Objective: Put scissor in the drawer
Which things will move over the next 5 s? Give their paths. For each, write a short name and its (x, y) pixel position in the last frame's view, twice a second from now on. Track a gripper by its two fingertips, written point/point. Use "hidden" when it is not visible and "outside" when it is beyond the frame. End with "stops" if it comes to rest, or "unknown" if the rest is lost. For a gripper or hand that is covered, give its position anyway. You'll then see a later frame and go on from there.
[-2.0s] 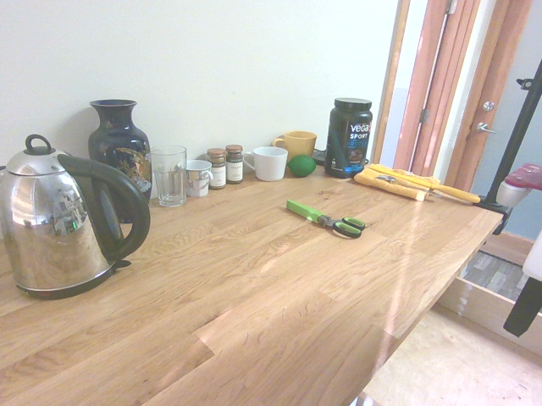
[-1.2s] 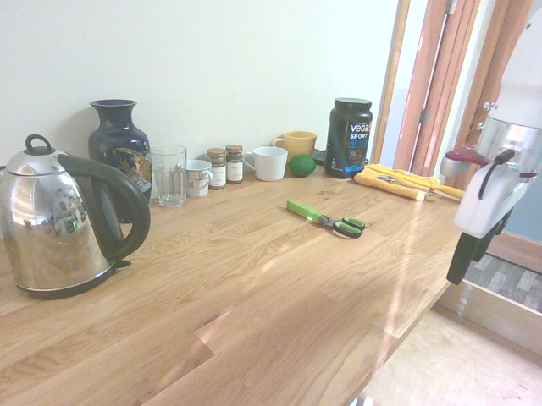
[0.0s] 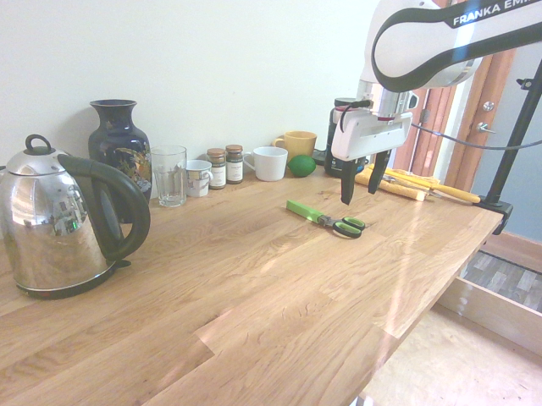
green and black scissors: (327, 220) (327, 220) (327, 220) (327, 220) (327, 220) (329, 220) (332, 221) (336, 222) (337, 215) (341, 189) (352, 174)
robot gripper: (346, 203)/(372, 193) (329, 211)/(355, 200) (324, 224)/(349, 212) (319, 228)/(344, 216) (316, 231)/(340, 219) (317, 230)/(337, 220) (322, 228)/(335, 221) (327, 226)/(334, 222) (327, 219)/(334, 216) (330, 194)/(338, 191) (340, 178)/(348, 175)

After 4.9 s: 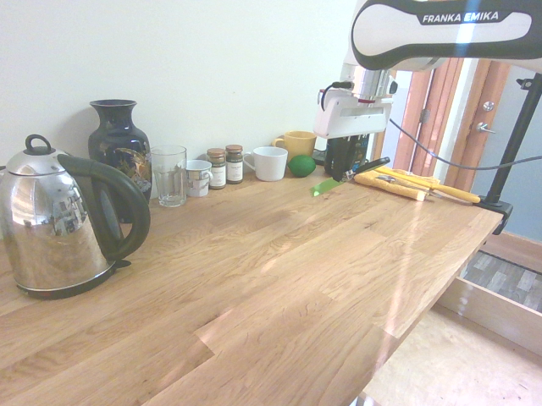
green and black scissors: (349, 176) (365, 166) (391, 166) (428, 183) (476, 219) (506, 235) (528, 260) (536, 278) (538, 305) (536, 337) (535, 370)
robot gripper: (337, 180)/(346, 178) (353, 171)/(361, 168) (378, 172)/(386, 170) (414, 189)/(424, 185) (460, 225)/(469, 219) (493, 239)/(502, 234) (523, 257)/(533, 251) outside outside outside (529, 387)/(536, 380)

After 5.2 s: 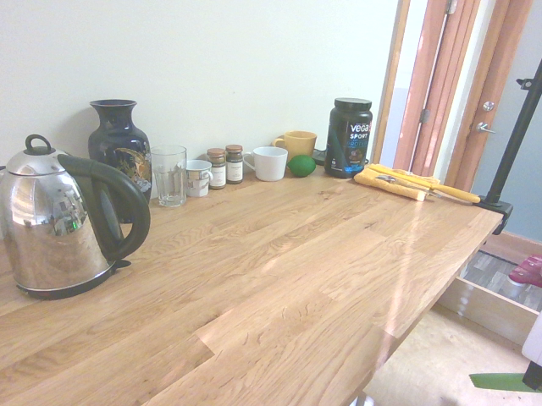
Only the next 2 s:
green and black scissors: (534, 383) (519, 392) (504, 397) (489, 395) (482, 393)
robot gripper: (529, 387)/(536, 380) (513, 398)/(520, 390) (497, 404)/(504, 396) (482, 404)/(488, 395) (474, 401)/(484, 392)

